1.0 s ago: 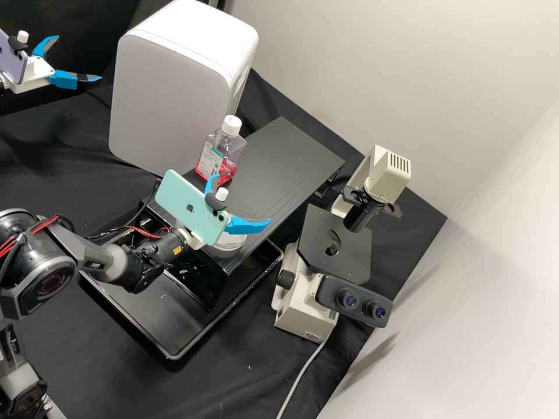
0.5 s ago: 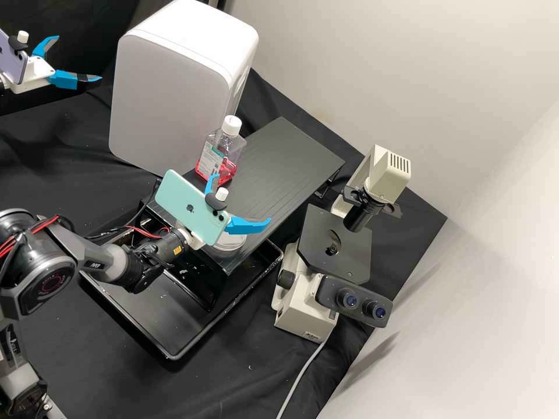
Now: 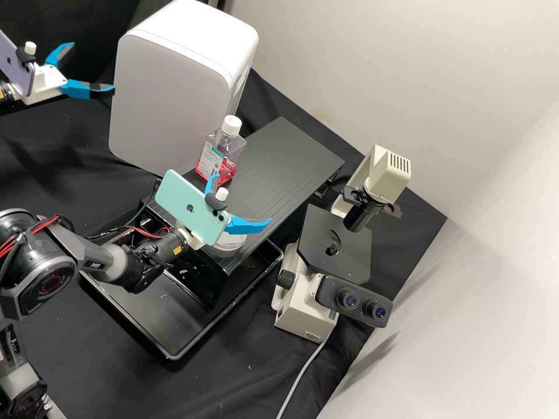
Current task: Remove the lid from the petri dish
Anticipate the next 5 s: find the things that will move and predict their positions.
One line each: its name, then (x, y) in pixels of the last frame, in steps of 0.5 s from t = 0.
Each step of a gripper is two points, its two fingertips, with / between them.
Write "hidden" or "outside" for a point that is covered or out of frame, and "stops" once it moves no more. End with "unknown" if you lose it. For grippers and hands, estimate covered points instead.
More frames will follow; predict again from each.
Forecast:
robot's left gripper: (109, 88)/(71, 49) (110, 99)/(75, 61) (113, 112)/(82, 77) (111, 132)/(89, 84) (101, 116)/(78, 64) (106, 130)/(87, 84) (120, 128)/(102, 87) (115, 128)/(97, 86) (95, 105)/(71, 57) (85, 102)/(60, 54) (83, 111)/(59, 65)

